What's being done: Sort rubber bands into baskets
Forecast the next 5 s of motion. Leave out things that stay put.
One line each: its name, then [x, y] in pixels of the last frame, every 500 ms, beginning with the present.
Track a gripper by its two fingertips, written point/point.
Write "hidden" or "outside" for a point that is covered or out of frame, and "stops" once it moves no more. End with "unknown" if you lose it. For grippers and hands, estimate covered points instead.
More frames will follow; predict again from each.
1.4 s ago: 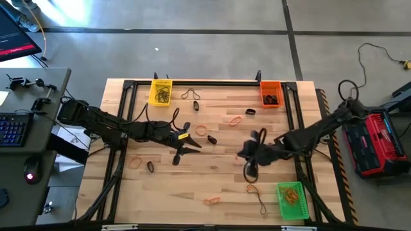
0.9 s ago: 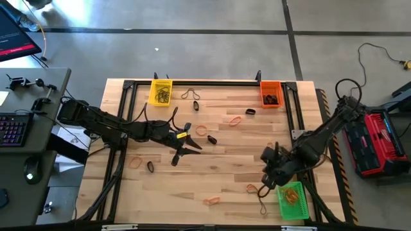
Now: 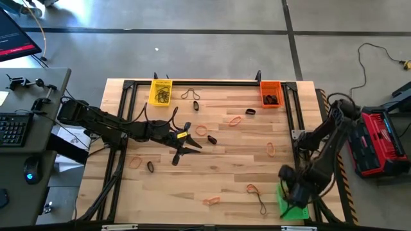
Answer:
robot's right gripper: [294, 186]/[294, 186] [296, 198]/[296, 198] [296, 198]/[298, 192] [295, 194]/[297, 191] [281, 183]/[281, 183] [258, 181]/[258, 181] [256, 195]/[257, 194] [256, 197]/[258, 193] [254, 190]/[256, 186] [255, 189]/[255, 188] [264, 196]/[264, 196]

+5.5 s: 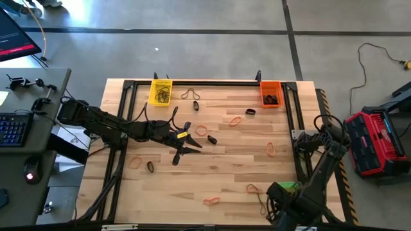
robot's right gripper: [282, 205]/[282, 205] [264, 196]/[264, 196] [254, 192]/[255, 187] [255, 194]/[256, 189] [255, 191]/[255, 186] [256, 190]/[256, 190] [255, 190]/[255, 190] [270, 198]/[270, 198] [289, 195]/[289, 195] [288, 203]/[288, 203] [290, 203]/[290, 203]

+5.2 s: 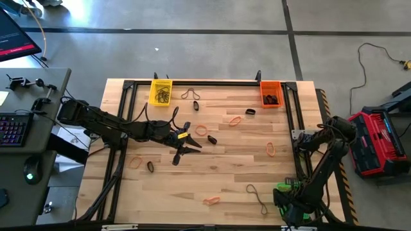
robot's right gripper: [290, 203]/[290, 203] [293, 203]/[293, 203] [294, 205]/[294, 204] [294, 206]/[296, 196] [293, 202]/[293, 200] [280, 186]/[280, 186] [251, 170]/[251, 170] [228, 149]/[228, 147] [216, 145]/[220, 139] [213, 143]/[216, 138] [213, 141]/[214, 140]

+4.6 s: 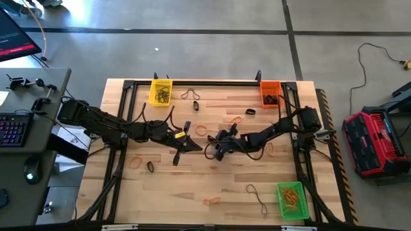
robot's left gripper: [203, 150]/[203, 150] [203, 148]/[203, 148] [203, 147]/[203, 147] [203, 147]/[203, 147] [203, 146]/[203, 146] [202, 146]/[202, 146] [200, 143]/[200, 143] stops
robot's right gripper: [212, 143]/[215, 138] [214, 139]/[214, 139] [241, 108]/[242, 108] [268, 100]/[268, 100] [271, 97]/[271, 97] [271, 98]/[272, 98] [271, 97]/[273, 97] [268, 87]/[268, 87] [266, 92]/[266, 92] [264, 94]/[268, 94] [264, 92]/[264, 92]

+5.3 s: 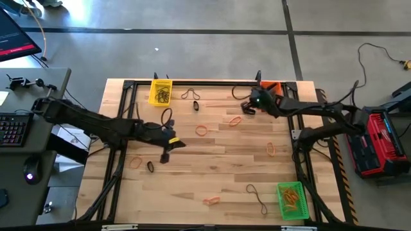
orange rubber band: [136, 162] hidden hidden hidden hidden hidden hidden [168, 158] [180, 156] [195, 153] [202, 151]
robot's left gripper: [187, 146]/[187, 146] [162, 159]/[162, 159] [142, 166]/[142, 166] [140, 164]/[141, 167] [139, 161]/[141, 163] [141, 162]/[141, 163] [149, 161]/[149, 161] [160, 159]/[160, 159] [182, 152]/[182, 152] [197, 153]/[197, 153] [201, 153]/[201, 153]
robot's right gripper: [250, 96]/[250, 96] [239, 104]/[239, 104] [237, 109]/[237, 109] [237, 111]/[237, 111] [237, 111]/[237, 111] [236, 112]/[236, 112] [232, 119]/[232, 119] [227, 125]/[227, 125] [221, 139]/[221, 137] [210, 148]/[211, 142] [201, 150]/[202, 144]

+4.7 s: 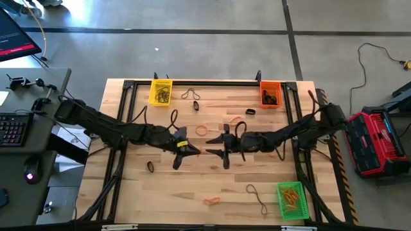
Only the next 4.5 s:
orange rubber band: [201, 151] [202, 150] [207, 148] [227, 154] hidden hidden hidden hidden hidden hidden
robot's left gripper: [200, 153]/[200, 153] [201, 153]/[201, 153] [202, 149]/[201, 151] [201, 144]/[201, 150] [200, 142]/[199, 149] [200, 142]/[199, 149] [200, 142]/[199, 149] [200, 142]/[199, 149] [200, 142]/[199, 149] [199, 135]/[200, 141]
robot's right gripper: [206, 150]/[206, 143] [201, 147]/[201, 145] [206, 144]/[206, 144] [225, 150]/[225, 150] [251, 165]/[251, 165] [279, 185]/[279, 185] [295, 197]/[295, 197] [293, 201]/[293, 201] [295, 204]/[295, 200] [295, 205]/[296, 198]

